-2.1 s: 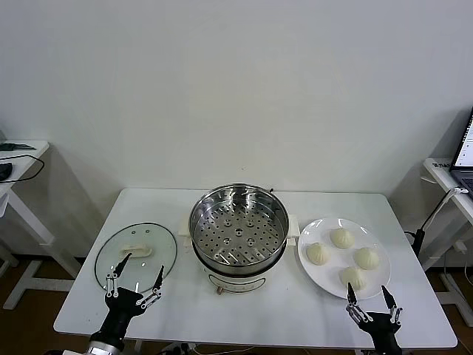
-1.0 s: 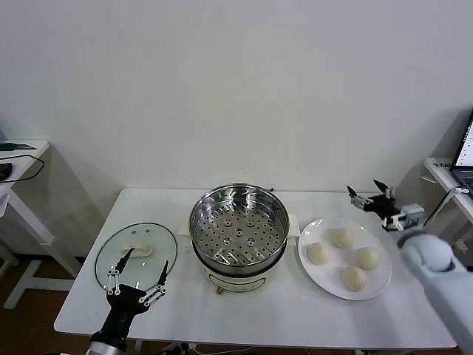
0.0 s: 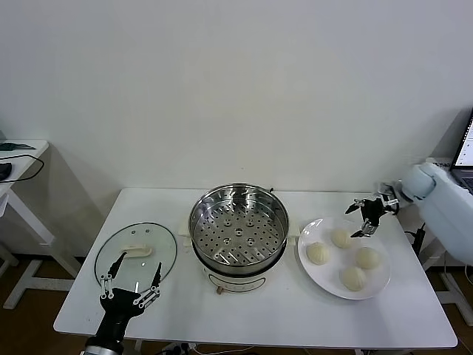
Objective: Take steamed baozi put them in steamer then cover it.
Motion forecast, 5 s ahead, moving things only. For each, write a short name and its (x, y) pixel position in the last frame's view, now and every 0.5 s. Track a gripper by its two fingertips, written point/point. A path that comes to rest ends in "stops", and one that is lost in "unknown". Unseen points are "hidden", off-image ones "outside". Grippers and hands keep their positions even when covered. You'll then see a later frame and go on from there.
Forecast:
white baozi: (341, 237) (341, 237) (341, 237) (321, 210) (301, 183) (266, 190) (241, 203) (238, 209) stops
robot's right gripper: (350, 218)/(356, 241) (345, 225)/(354, 247) (342, 227)/(350, 248) (340, 221)/(347, 237) (294, 174)/(308, 188) (243, 188)/(264, 195) (234, 205)/(255, 209) (230, 209)/(254, 212) (249, 189)/(274, 203) (312, 193)/(327, 216) (321, 226)/(332, 250)

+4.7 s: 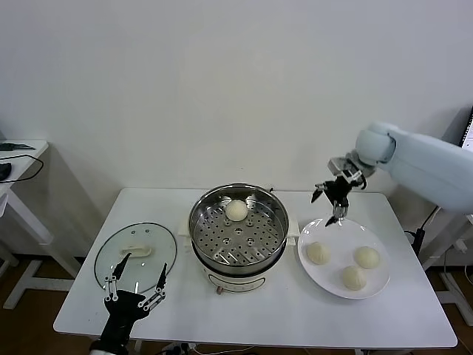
white baozi: (318, 253) (318, 253) (318, 253) (318, 240) (304, 203) (251, 202) (220, 221) (213, 230) stops
robot's right gripper: (319, 210)/(332, 233) (320, 234)/(330, 257) (317, 241)/(325, 264) (318, 235)/(326, 254) (303, 189)/(313, 207) (243, 196)/(254, 214) (217, 215)/(227, 232) (211, 222)/(222, 242) (238, 201)/(252, 225) (325, 207)/(341, 231) (349, 248)/(365, 273)

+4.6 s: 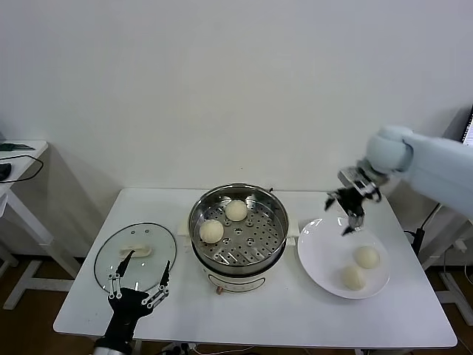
white baozi: (353, 278) (353, 278) (353, 278) (349, 266) (319, 221) (262, 210) (244, 239) (241, 250) stops
robot's right gripper: (335, 216)/(351, 241) (350, 252)/(366, 278) (350, 265)/(366, 291) (349, 262)/(362, 281) (308, 202)/(326, 218) (247, 212)/(271, 216) (235, 242)/(260, 240) (231, 252)/(260, 247) (240, 219)/(270, 222) (324, 194)/(344, 217) (369, 232)/(382, 257)

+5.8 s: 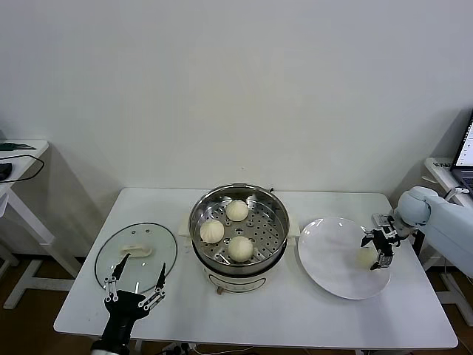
white baozi: (367, 257) (356, 237) (316, 206) (268, 205) (261, 222) (261, 226) stops
robot's left gripper: (126, 256)/(164, 265) (122, 251)/(160, 260) (124, 249)/(162, 258) (122, 249)/(160, 258) (120, 250)/(158, 259) (119, 250)/(157, 259) (118, 245)/(156, 255) (117, 228)/(151, 239) (119, 228)/(143, 242) (127, 241)/(138, 257) (128, 236)/(136, 252)
robot's right gripper: (367, 247)/(376, 271) (362, 235)/(369, 253) (314, 188)/(324, 206) (268, 198)/(279, 214) (261, 216)/(271, 231) (258, 217)/(272, 237) (252, 199)/(266, 223) (271, 133)/(259, 161) (342, 152)/(313, 164) (360, 201)/(329, 203) (362, 223)/(331, 222)

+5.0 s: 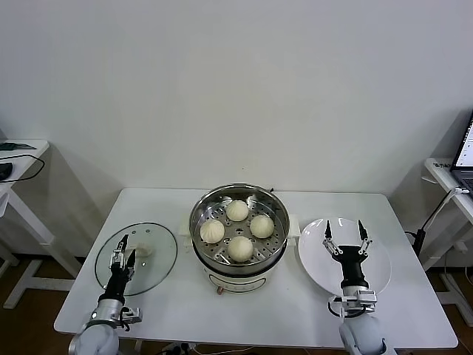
glass lid with white handle: (136, 258) (136, 258) (130, 253) (124, 248) (130, 238) (180, 213) (223, 204) (241, 216) (241, 220) (239, 223) (239, 223)
robot's left gripper: (128, 236)/(136, 252) (130, 233)/(136, 249) (131, 232)/(136, 243) (134, 237)/(136, 240) (110, 214)/(112, 216) (138, 165)/(140, 168) (216, 176)/(218, 179) (239, 188)/(240, 191) (241, 192)/(242, 196) (240, 195)/(240, 198) (241, 196)/(241, 199)
robot's right gripper: (362, 223)/(331, 222) (362, 229)/(331, 228) (361, 228)/(330, 228) (358, 229)/(327, 228) (360, 227)/(329, 227) (365, 234)/(333, 233) (372, 243)/(341, 241) (370, 243)/(340, 241) (368, 243)/(337, 241) stops

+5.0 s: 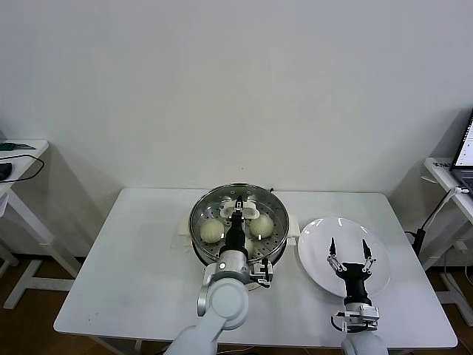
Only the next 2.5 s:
robot's left gripper: (241, 196)/(241, 199) (240, 197)/(240, 201) (235, 193)/(237, 210) (207, 193)/(219, 216) (158, 199)/(188, 216) (135, 223)/(166, 232)
robot's right gripper: (366, 242)/(336, 240) (365, 242)/(335, 240) (364, 241)/(334, 239) (362, 243)/(332, 242) (367, 248)/(337, 245) (374, 253)/(344, 249)

